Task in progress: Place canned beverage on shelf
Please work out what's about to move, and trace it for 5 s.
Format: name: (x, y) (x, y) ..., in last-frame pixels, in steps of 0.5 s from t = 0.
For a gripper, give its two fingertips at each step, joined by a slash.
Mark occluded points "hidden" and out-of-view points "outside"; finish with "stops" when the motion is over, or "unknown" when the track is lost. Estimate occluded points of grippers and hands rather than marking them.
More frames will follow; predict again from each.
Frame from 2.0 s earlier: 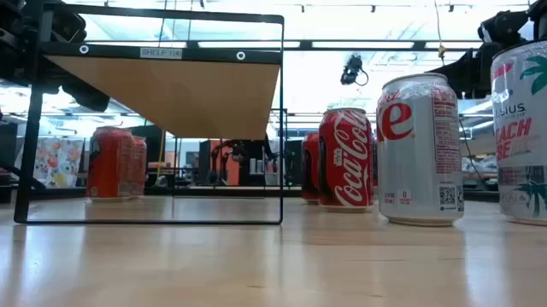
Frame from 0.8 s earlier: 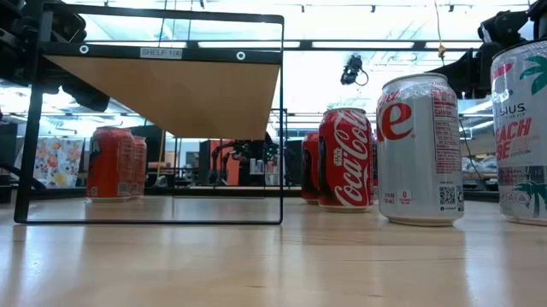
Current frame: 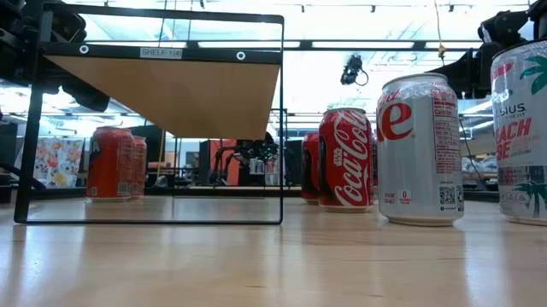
robot's left gripper: (121, 82)/(109, 74) (122, 82)/(109, 74) (121, 82)/(109, 74) (121, 82)/(109, 74) (123, 73)/(111, 63) (128, 38)/(116, 24) (129, 22)/(118, 4) outside (150, 18)/(146, 7) (128, 58)/(130, 50) (105, 75)/(107, 69)
robot's right gripper: (415, 79)/(417, 85) (415, 79)/(417, 85) (415, 79)/(417, 85) (415, 79)/(417, 85) (415, 79)/(417, 85) (416, 72)/(417, 84) (426, 36)/(414, 73) (423, 36)/(415, 74) (426, 26)/(414, 63) outside/(386, 25) outside

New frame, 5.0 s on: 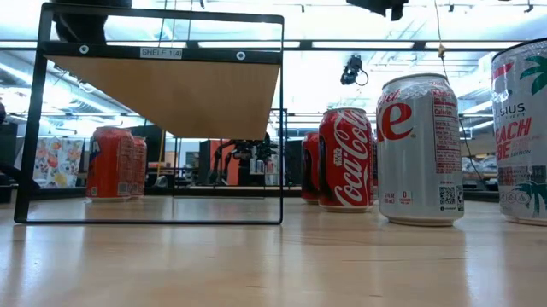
orange Fanta can: (111, 165) (111, 165) (111, 165) (111, 165) (112, 165) (113, 165) (114, 165) (110, 165) (99, 163) (89, 162) (80, 162)
robot's left gripper: (105, 75)/(107, 69) (100, 90)/(105, 92) (101, 108)/(112, 106) (107, 122)/(123, 121) (106, 131)/(125, 129) (113, 124)/(133, 120) (116, 128)/(135, 125) (109, 137)/(125, 135) (103, 137)/(103, 132) (98, 135)/(79, 130) (95, 119)/(93, 114)
robot's right gripper: outside outside/(339, 2) stops

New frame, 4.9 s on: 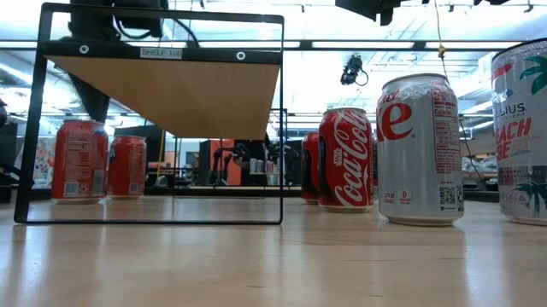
robot's left gripper: (102, 124)/(95, 119) (85, 116)/(86, 110) (78, 114)/(99, 113) (72, 126)/(96, 126) (68, 140)/(84, 140) (79, 141)/(67, 138) (69, 141)/(67, 139) (60, 140)/(78, 139) (68, 121)/(81, 120) (75, 122)/(93, 122) (81, 132)/(98, 131)

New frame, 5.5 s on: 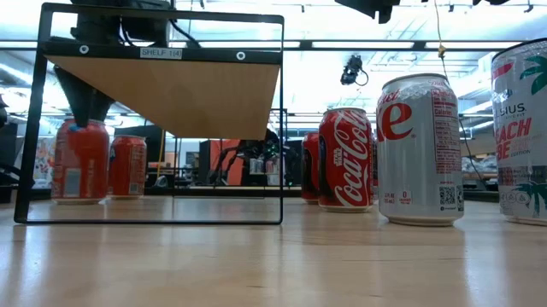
robot's left gripper: (94, 133)/(80, 127) (104, 127)/(88, 122) (72, 110)/(93, 111) (74, 136)/(95, 137) (83, 137)/(77, 134) (88, 137)/(70, 134) (73, 136)/(87, 136) (75, 136)/(91, 136) (87, 137)/(73, 134) (89, 138)/(74, 133) (86, 149)/(70, 148)

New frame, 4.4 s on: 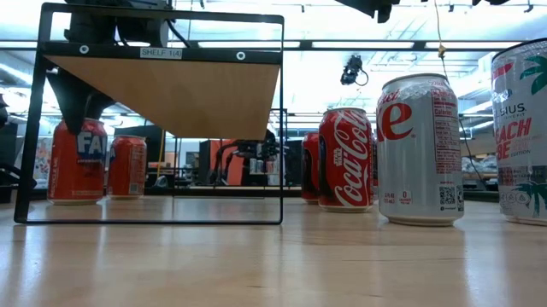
orange Fanta can: (77, 161) (77, 161) (77, 161) (97, 122) hidden hidden hidden hidden hidden hidden hidden
robot's left gripper: (88, 138)/(74, 133) (92, 143)/(77, 141) (82, 153)/(67, 153) (91, 126)/(81, 122) (147, 74)/(144, 68) (185, 90)/(182, 84) (187, 96)/(185, 89) (193, 88)/(189, 83) (194, 53)/(194, 47) (162, 71)/(160, 70) (167, 88)/(167, 88)
robot's right gripper: outside outside outside outside outside outside outside outside outside/(333, 0) outside/(326, 3) outside/(325, 5)

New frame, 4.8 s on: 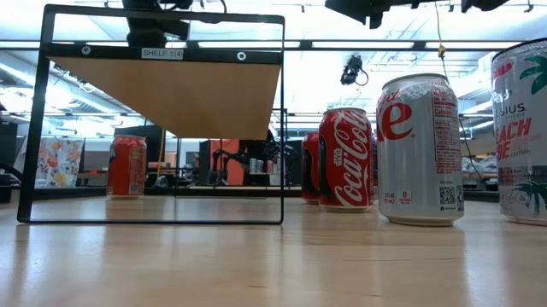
robot's left gripper: (161, 85)/(160, 87) (176, 87)/(177, 86) (187, 84)/(187, 83) (202, 99)/(203, 99) (215, 100)/(215, 100) (222, 108)/(223, 109) (226, 107)/(226, 108) (213, 108)/(212, 109) (174, 95)/(175, 93) (134, 123)/(137, 124) (132, 129)/(141, 130)

